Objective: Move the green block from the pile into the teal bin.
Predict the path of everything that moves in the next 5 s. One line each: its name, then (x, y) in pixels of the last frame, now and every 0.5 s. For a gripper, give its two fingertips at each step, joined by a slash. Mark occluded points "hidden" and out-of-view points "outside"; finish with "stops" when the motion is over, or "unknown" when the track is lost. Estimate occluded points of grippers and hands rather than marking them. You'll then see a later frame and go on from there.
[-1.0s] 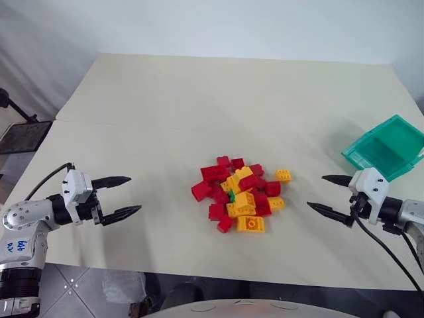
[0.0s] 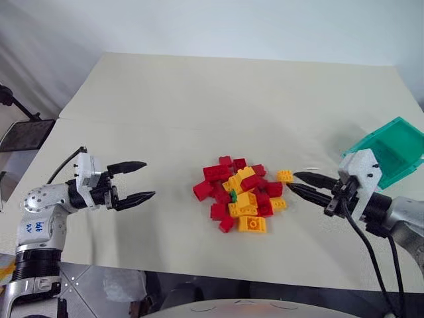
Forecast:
green block: (240, 194) (240, 194) (240, 194) (240, 194) (241, 193) (242, 193) (243, 193) (239, 192) (235, 190) stops
yellow and red stacked block: (248, 178) (247, 176) (246, 169) (261, 134) (258, 131) (258, 131) (260, 131) (257, 129) (251, 129) (249, 129) (252, 129)
yellow square block: (246, 201) (246, 201) hidden (260, 156) (269, 155) (269, 155) (271, 156) (268, 153) (263, 152) (261, 151) (265, 152)
small yellow block: (237, 184) (237, 180) (239, 172) (271, 174) (273, 173) (273, 173) (275, 173) hidden hidden hidden hidden
left gripper: (147, 164)/(156, 193) (159, 167)/(164, 198) (162, 177)/(162, 211) (164, 178)/(165, 212) (170, 174)/(170, 207) (169, 175)/(170, 208) (171, 174)/(172, 207) (174, 180)/(175, 214) stops
right gripper: (293, 174)/(286, 184) (248, 192)/(248, 195) (231, 182)/(231, 184) (260, 159)/(260, 161) (303, 182)/(297, 195) (346, 185)/(333, 214) (275, 172)/(265, 202) (249, 180)/(237, 201) (241, 181)/(231, 203) (238, 179)/(227, 199) (240, 181)/(231, 202)

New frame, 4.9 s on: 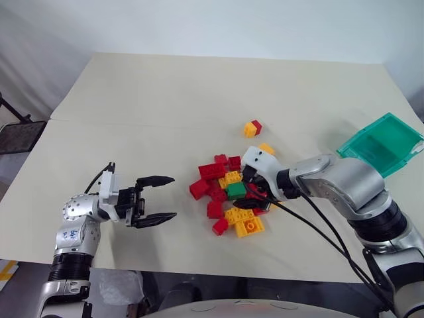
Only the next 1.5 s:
green block: (236, 191) (234, 190) (322, 160) (409, 129)
left gripper: (175, 180)/(177, 214) (175, 179)/(177, 213) (208, 159)/(211, 193) (240, 140)/(246, 172)
right gripper: (241, 181)/(233, 203) (235, 182)/(227, 199) (318, 153)/(310, 167) (401, 124)/(392, 134)

